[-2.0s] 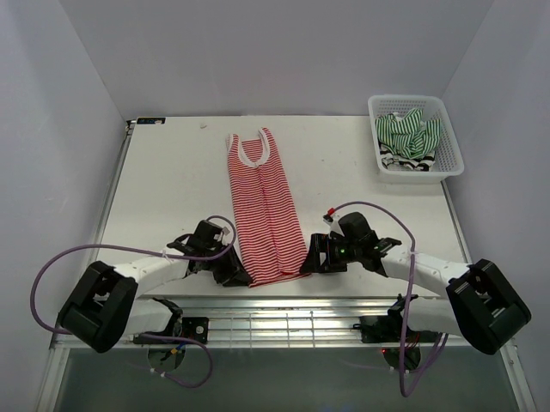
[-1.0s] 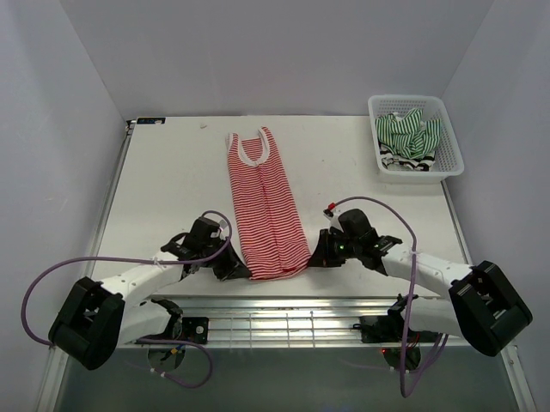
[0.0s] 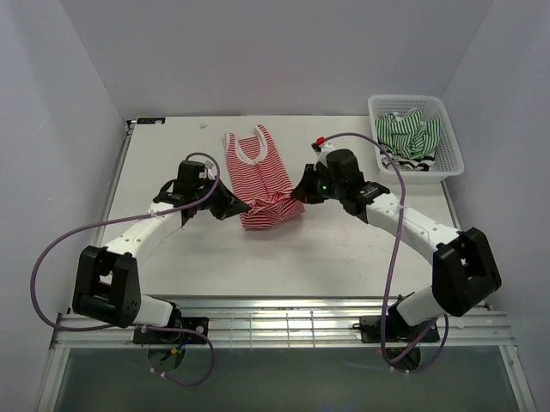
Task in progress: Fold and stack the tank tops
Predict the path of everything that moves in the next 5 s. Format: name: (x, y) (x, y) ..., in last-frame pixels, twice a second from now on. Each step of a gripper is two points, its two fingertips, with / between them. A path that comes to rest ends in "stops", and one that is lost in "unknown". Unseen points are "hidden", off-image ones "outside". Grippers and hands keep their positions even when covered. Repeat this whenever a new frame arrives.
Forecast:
robot's left gripper: (249, 208)/(249, 208) (244, 189)/(244, 189) (242, 187)/(242, 187) (242, 184)/(242, 184) (240, 185)/(240, 185) (232, 190)/(246, 173) (242, 189)/(257, 173) (241, 171)/(257, 156) (227, 169)/(246, 154) (231, 225)/(251, 211) (236, 230)/(251, 218)
robot's right gripper: (292, 194)/(292, 194) (287, 176)/(287, 176) (283, 173)/(283, 173) (282, 169)/(282, 169) (281, 169)/(281, 169) (274, 166)/(289, 167) (282, 188)/(298, 186) (280, 197)/(296, 195) (289, 196)/(307, 194) (292, 206)/(311, 206) (292, 213)/(311, 214)

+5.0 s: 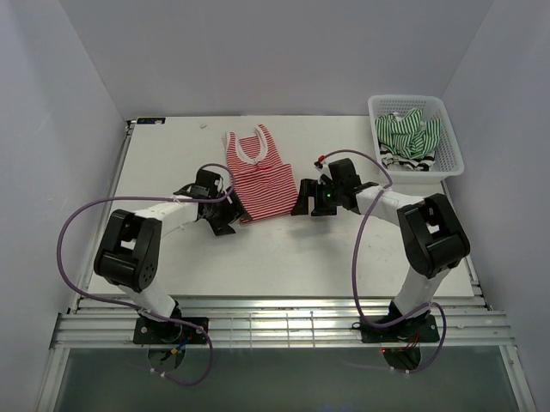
red-and-white striped tank top: (262, 178) (262, 178) (262, 178) (265, 185) (273, 198) (275, 202) (274, 199) (273, 195) stops
robot's left gripper: (235, 231)/(251, 219) (245, 225)/(247, 223) (247, 223)/(247, 223) (245, 228)/(245, 228) (244, 228)/(244, 228) (245, 201)/(245, 201) (243, 179)/(243, 179) (244, 174)/(244, 174) (236, 172)/(249, 161) (240, 166)/(257, 152) (248, 179)/(264, 165)
robot's right gripper: (292, 213)/(311, 213) (290, 210)/(309, 213) (295, 206)/(302, 208) (300, 216)/(301, 216) (310, 223)/(310, 223) (312, 201)/(312, 201) (307, 184)/(307, 184) (303, 175)/(304, 175) (297, 163)/(307, 166) (286, 172)/(295, 174) (287, 191)/(291, 192)

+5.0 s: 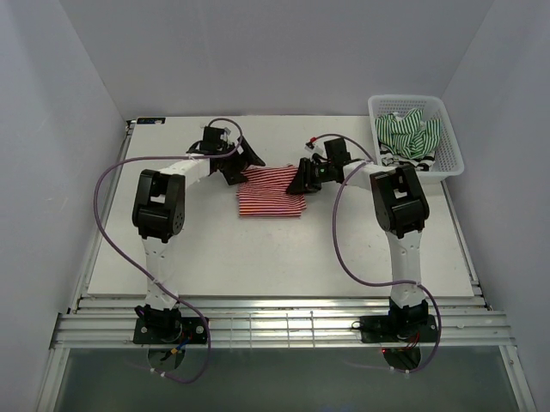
red-and-white striped tank top: (271, 191) (272, 186) (272, 186) (272, 186) (254, 181) (213, 168) (168, 156) (161, 149) stops
green-and-white striped tank top: (408, 135) (408, 135) (408, 135) (408, 135) (408, 135) (408, 135) (408, 135) (408, 135) (408, 135) (405, 120) (402, 101)
robot's left gripper: (248, 179)/(264, 165) (249, 170)/(265, 157) (234, 177)/(254, 166) (240, 194)/(251, 188) (247, 189)/(247, 189) (197, 170)/(197, 170) (144, 159)/(144, 159) (138, 150)/(143, 150) (116, 118)/(141, 113) (157, 128)/(181, 119) (177, 151)/(197, 141)
robot's right gripper: (287, 191)/(291, 192) (291, 182)/(295, 184) (298, 170)/(310, 170) (306, 177)/(322, 173) (312, 176)/(330, 171) (323, 174)/(344, 168) (330, 174)/(353, 169) (334, 173)/(358, 169) (381, 137)/(409, 143) (397, 133)/(420, 140) (404, 107)/(404, 107)

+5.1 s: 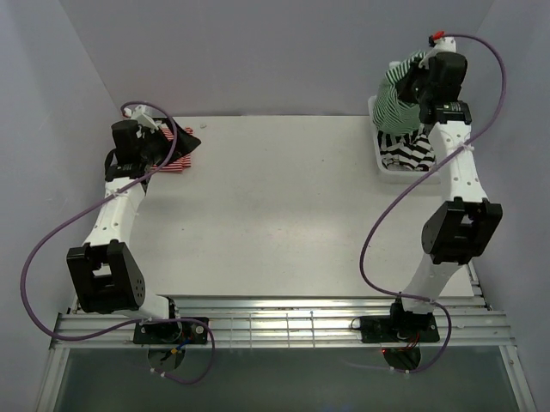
green-and-white striped tank top: (401, 98) (298, 112) (305, 213) (305, 214) (305, 214) (305, 214) (300, 210) (291, 207) (284, 207) (268, 184) (254, 176)
robot's left gripper: (180, 151)/(199, 141) (183, 155)/(200, 142) (210, 202)/(227, 187) (232, 229)/(254, 217) (250, 210)/(266, 207) (255, 210)/(261, 209) (251, 216)/(251, 216) (236, 203)/(236, 203) (229, 203)/(229, 203) (224, 147)/(224, 147) (167, 71)/(167, 71)
robot's right gripper: (398, 85)/(399, 85) (340, 80)/(341, 79) (345, 193)/(368, 197) (302, 227)/(325, 219) (299, 259)/(323, 253) (301, 260)/(325, 253) (290, 285)/(315, 276) (276, 284)/(301, 277) (294, 281)/(295, 281) (308, 214)/(308, 214) (325, 138)/(325, 137)

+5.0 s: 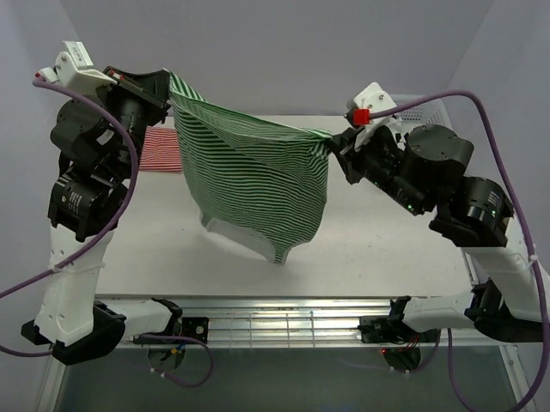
green-and-white striped tank top: (253, 175) (256, 170) (299, 95) (276, 168) (272, 178) (271, 179) (269, 186) (275, 228) (274, 227) (271, 223) (283, 213)
robot's left gripper: (167, 71)/(167, 71) (201, 72)/(201, 72) (204, 34)/(204, 34) (202, 177)/(204, 175) (178, 181)/(199, 163) (223, 183)/(242, 171) (221, 198)/(241, 186) (242, 264)/(264, 249) (244, 175)/(268, 165) (224, 174)/(246, 165) (211, 217)/(229, 199)
robot's right gripper: (325, 138)/(325, 137) (326, 102)/(326, 102) (358, 26)/(358, 26) (285, 229)/(286, 216) (280, 245)/(290, 217) (271, 234)/(285, 218) (284, 249)/(300, 238) (327, 241)/(349, 238) (311, 254)/(334, 251) (313, 238)/(336, 242) (318, 174)/(339, 173)

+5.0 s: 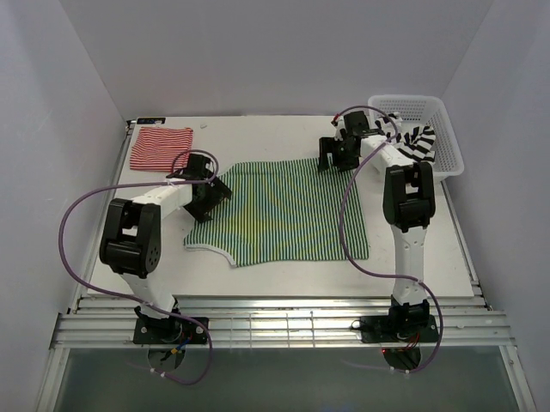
green-and-white striped tank top: (284, 212) (284, 212) (284, 212) (284, 212) (284, 212) (284, 212) (283, 212) (282, 210) (281, 204) stops
robot's left gripper: (211, 218)/(229, 200) (210, 207)/(230, 190) (219, 252)/(241, 236) (219, 272)/(237, 256) (235, 264)/(235, 264) (236, 263)/(236, 263) (234, 264)/(234, 264) (233, 257)/(233, 257) (232, 232)/(232, 232) (233, 218)/(233, 218) (234, 214)/(234, 214)
robot's right gripper: (318, 172)/(339, 171) (322, 167)/(343, 164) (341, 213)/(365, 215) (345, 233)/(369, 238) (350, 241)/(375, 246) (351, 250)/(377, 256) (361, 255)/(362, 256) (361, 250)/(361, 250) (360, 228)/(360, 228) (356, 213)/(356, 213) (355, 212)/(355, 212)

